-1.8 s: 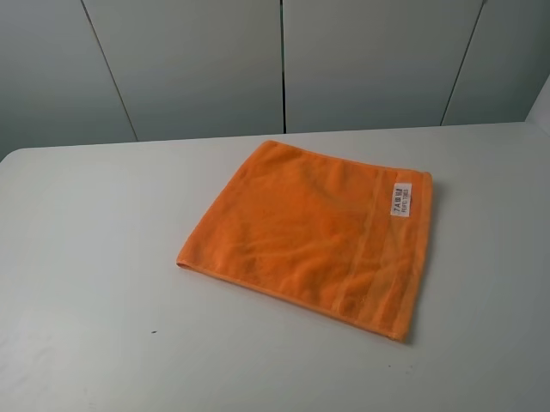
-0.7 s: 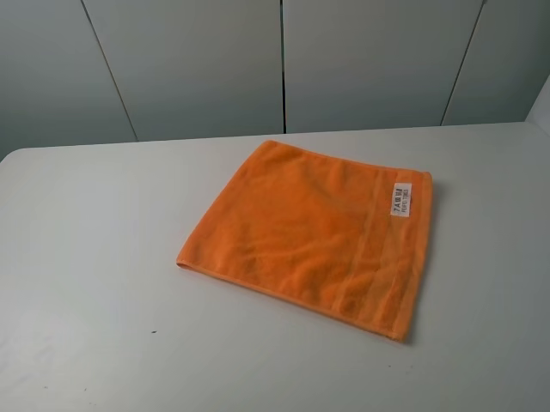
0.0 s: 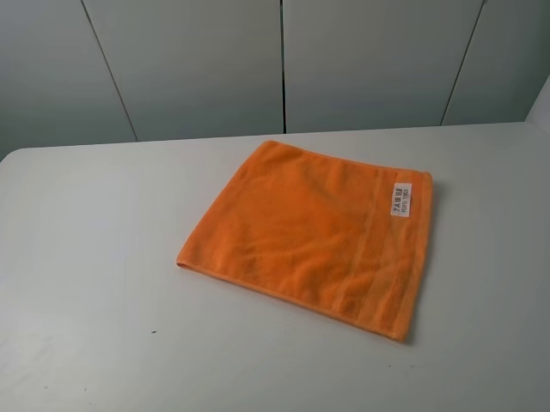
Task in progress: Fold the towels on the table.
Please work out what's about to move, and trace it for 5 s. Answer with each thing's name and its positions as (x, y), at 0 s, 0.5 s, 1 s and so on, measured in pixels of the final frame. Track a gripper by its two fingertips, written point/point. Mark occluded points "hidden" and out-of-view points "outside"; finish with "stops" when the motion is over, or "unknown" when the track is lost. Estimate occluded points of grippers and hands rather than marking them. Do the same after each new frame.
left gripper: outside outside outside outside outside (151, 206)/(150, 266) (159, 214)/(144, 272) (183, 231)/(169, 287) (185, 234)/(170, 289) (187, 235)/(171, 289) (190, 236)/(173, 286)
right gripper: outside outside outside outside outside (375, 232)/(365, 305) (370, 257)/(365, 325) (379, 281)/(377, 340) (375, 287)/(369, 348) (371, 291)/(363, 354) (369, 292)/(361, 354)

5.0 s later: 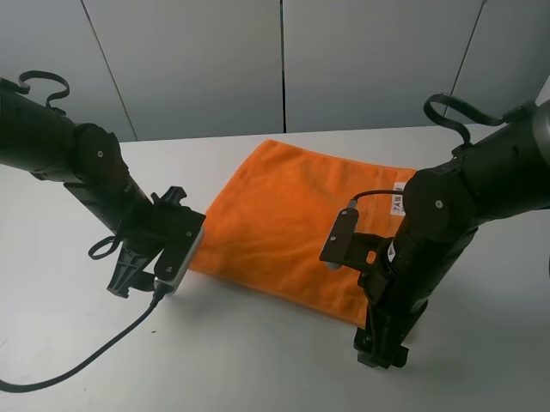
orange towel: (315, 235) (315, 235) (315, 235) (315, 235) (311, 230) (310, 228) (310, 228) (310, 228) (310, 227) (309, 221) (306, 213)
left gripper: (190, 236)/(173, 286) (201, 239)/(184, 288) (207, 243)/(191, 288) (206, 248)/(193, 284) (203, 257)/(197, 279) (202, 259)/(197, 276) (203, 259)/(199, 272) (203, 258)/(201, 267) (203, 256)/(202, 262) (200, 246)/(199, 252) (196, 222)/(196, 228)
right gripper: (369, 292)/(361, 354) (369, 292)/(361, 354) (368, 293)/(361, 353) (368, 297)/(361, 350) (367, 301)/(361, 336) (366, 304)/(361, 328) (364, 301)/(361, 319) (363, 299)/(360, 310) (363, 294)/(361, 302) (366, 284)/(364, 292) (376, 263)/(374, 270)

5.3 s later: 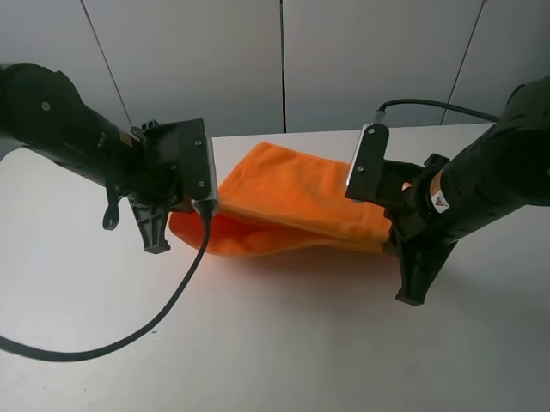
orange towel: (303, 207) (311, 192) (319, 177) (320, 179) (320, 182) stops
left gripper: (195, 200)/(195, 206) (209, 166)/(210, 172) (224, 132)/(225, 138) (230, 131)/(232, 137) (233, 134)/(235, 140) (231, 121)/(236, 137) (228, 105)/(236, 132) (225, 91)/(236, 128) (233, 111)/(239, 138) (240, 131)/(242, 149) (247, 151)/(245, 159)
right gripper: (388, 242)/(387, 249) (395, 192)/(393, 199) (401, 142)/(400, 149) (397, 142)/(396, 149) (395, 148)/(394, 154) (397, 135)/(393, 151) (401, 119)/(392, 146) (404, 104)/(392, 142) (395, 130)/(406, 152) (385, 156)/(420, 161) (376, 182)/(434, 171)

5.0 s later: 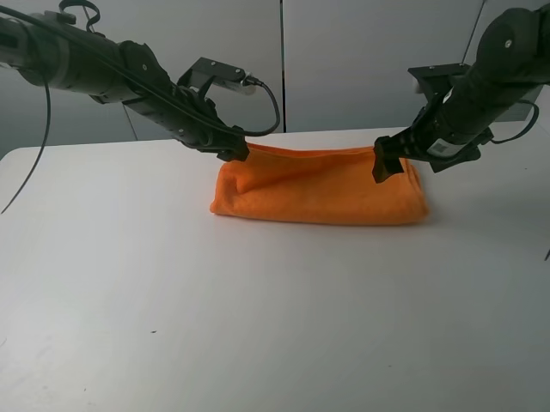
orange towel: (321, 186) (321, 186) (321, 186) (321, 186) (321, 186) (320, 187) (315, 189) (303, 187) (289, 181) (273, 185) (263, 190)
left gripper: (247, 151)/(245, 159) (241, 156)/(239, 164) (237, 164)/(234, 171) (236, 169)/(233, 176) (236, 171)/(233, 178) (236, 172)/(233, 179) (235, 176)/(232, 183) (235, 181)/(231, 188) stops
right gripper: (376, 182)/(434, 171) (374, 189)/(427, 190) (369, 185)/(420, 193) (372, 184)/(422, 195) (380, 188)/(430, 198) (376, 192)/(425, 198) (362, 186)/(395, 198) (353, 164)/(358, 185) (331, 147)/(326, 157) (291, 150)/(286, 159) (264, 155)/(259, 164)

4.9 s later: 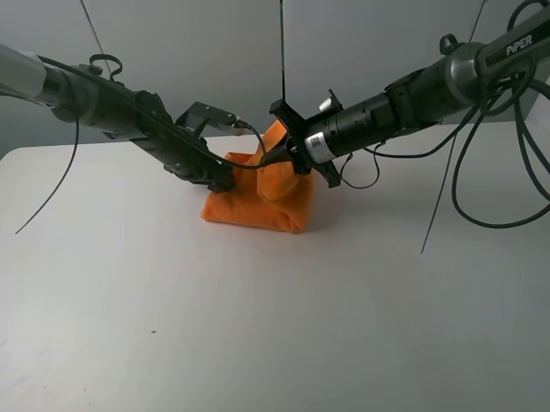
left gripper: (234, 183)/(230, 190) (234, 183)/(230, 190) (233, 182)/(230, 189) (215, 156)/(211, 163) (166, 90)/(163, 99) (137, 58)/(133, 67) (92, 55)/(89, 66) outside outside outside outside
right gripper: (266, 155)/(261, 164) (258, 159)/(253, 168) (250, 167)/(257, 177) (229, 163)/(260, 183) (194, 153)/(232, 192) (189, 124)/(232, 168) (293, 108)/(348, 128) outside outside outside outside

